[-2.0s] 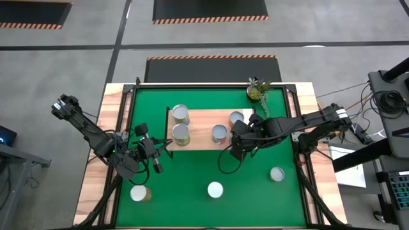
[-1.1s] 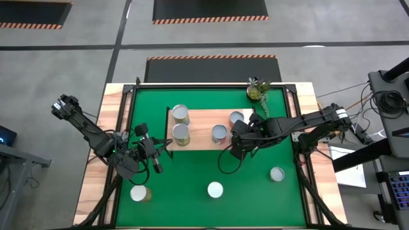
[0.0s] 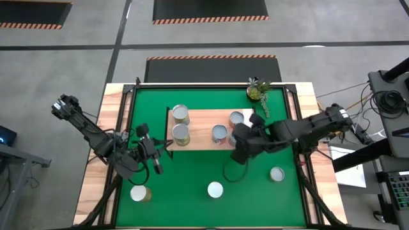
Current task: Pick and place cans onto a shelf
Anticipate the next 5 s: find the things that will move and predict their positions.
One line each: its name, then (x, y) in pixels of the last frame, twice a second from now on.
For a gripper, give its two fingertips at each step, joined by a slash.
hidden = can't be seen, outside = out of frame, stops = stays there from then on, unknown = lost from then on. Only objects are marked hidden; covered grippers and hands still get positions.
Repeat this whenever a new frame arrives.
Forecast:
robot's left gripper: (173, 141)/(173, 141) (178, 140)/(178, 140) (180, 130)/(180, 130) (182, 115)/(182, 115) (182, 108)/(182, 108) (184, 110)/(184, 110) (181, 110)/(181, 110) (180, 111)/(180, 111) (184, 113)/(184, 113) (184, 136)/(184, 136) (183, 133)/(183, 133)
robot's right gripper: (235, 136)/(235, 136) (242, 144)/(242, 144) (236, 163)/(236, 163) (237, 173)/(236, 172) (248, 162)/(248, 161) stops

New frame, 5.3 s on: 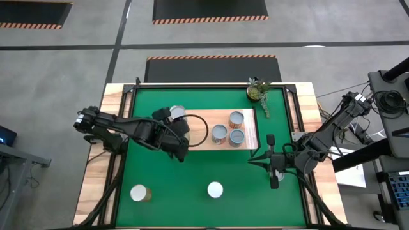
robot's left gripper: (183, 128)/(183, 128) (181, 130)/(181, 130) (177, 132)/(177, 132) (177, 132)/(177, 132) (178, 128)/(178, 128) (178, 110)/(178, 110) (176, 109)/(176, 109) (176, 109)/(176, 109) (176, 112)/(176, 112) stops

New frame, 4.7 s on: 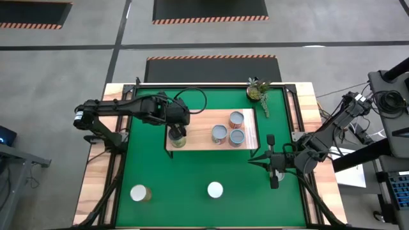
tall can with silver lid: (215, 190) (215, 190) (215, 190) (215, 190) (215, 190) (215, 190) (215, 190) (215, 190) (208, 194) (207, 196) (205, 196)
robot's left gripper: (176, 115)/(176, 115) (176, 114)/(176, 114) (177, 118)/(177, 118) (178, 189)/(178, 189) (184, 199)/(184, 199) (184, 198)/(184, 198) (184, 198)/(184, 198) (184, 197)/(184, 197) (185, 196)/(185, 196) (189, 206)/(189, 206) (198, 200)/(198, 200)
robot's right gripper: (248, 162)/(248, 161) (248, 162)/(248, 161) (248, 162)/(248, 161) (239, 168)/(239, 167) (233, 187)/(233, 187) (229, 197)/(229, 196) (224, 192)/(227, 181) (221, 199)/(222, 185) (214, 203)/(213, 189) (213, 205)/(211, 191) (209, 204)/(208, 191)

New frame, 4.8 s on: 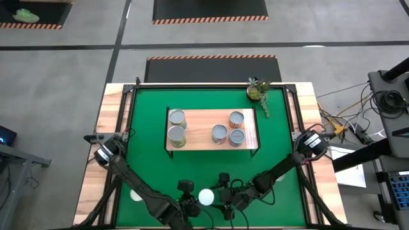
tall can with silver lid: (206, 197) (205, 195) (205, 194) (205, 192) (205, 184) (205, 176) (201, 153) (197, 128) (199, 123) stops
robot's left gripper: (197, 200)/(197, 200) (197, 199)/(197, 199) (198, 196)/(198, 196) (199, 196)/(199, 196) (193, 191)/(193, 191) (187, 209)/(187, 209) (188, 212)/(188, 212) (175, 187)/(175, 187) (172, 180)/(172, 180) stops
robot's right gripper: (210, 204)/(209, 190) (209, 203)/(208, 192) (208, 203)/(207, 189) (206, 201)/(205, 188) (209, 203)/(208, 188) (202, 183)/(205, 167) (196, 160)/(202, 144) (192, 134)/(201, 121) (193, 122)/(202, 112) (195, 124)/(204, 115) (194, 126)/(204, 116)

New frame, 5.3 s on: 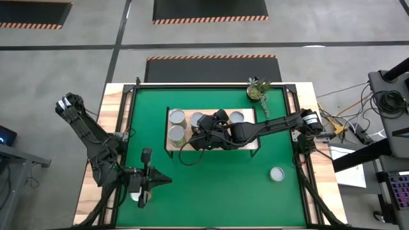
robot's right gripper: (193, 127)/(204, 116) (195, 123)/(206, 112) (198, 120)/(198, 117) (197, 113)/(197, 113) (199, 111)/(199, 111) (198, 110)/(198, 110) (208, 110)/(208, 110) (207, 115)/(207, 115) (199, 115)/(199, 115) (197, 121)/(197, 121) (210, 168)/(210, 168)

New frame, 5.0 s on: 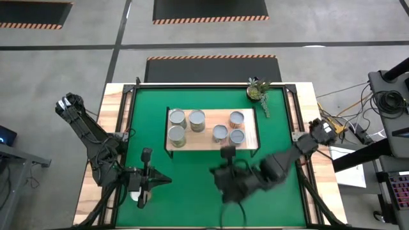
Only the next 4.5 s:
robot's left gripper: (172, 180)/(172, 180) (176, 185)/(176, 185) (162, 188)/(162, 188) (140, 198)/(140, 198) (135, 195)/(143, 200) (132, 188)/(147, 198) (131, 186)/(145, 196) (131, 184)/(146, 194) (133, 186)/(146, 195) (137, 193)/(147, 204)
robot's right gripper: (210, 168)/(210, 168) (226, 188)/(226, 188) (234, 181)/(234, 181) (241, 172)/(241, 172) stops

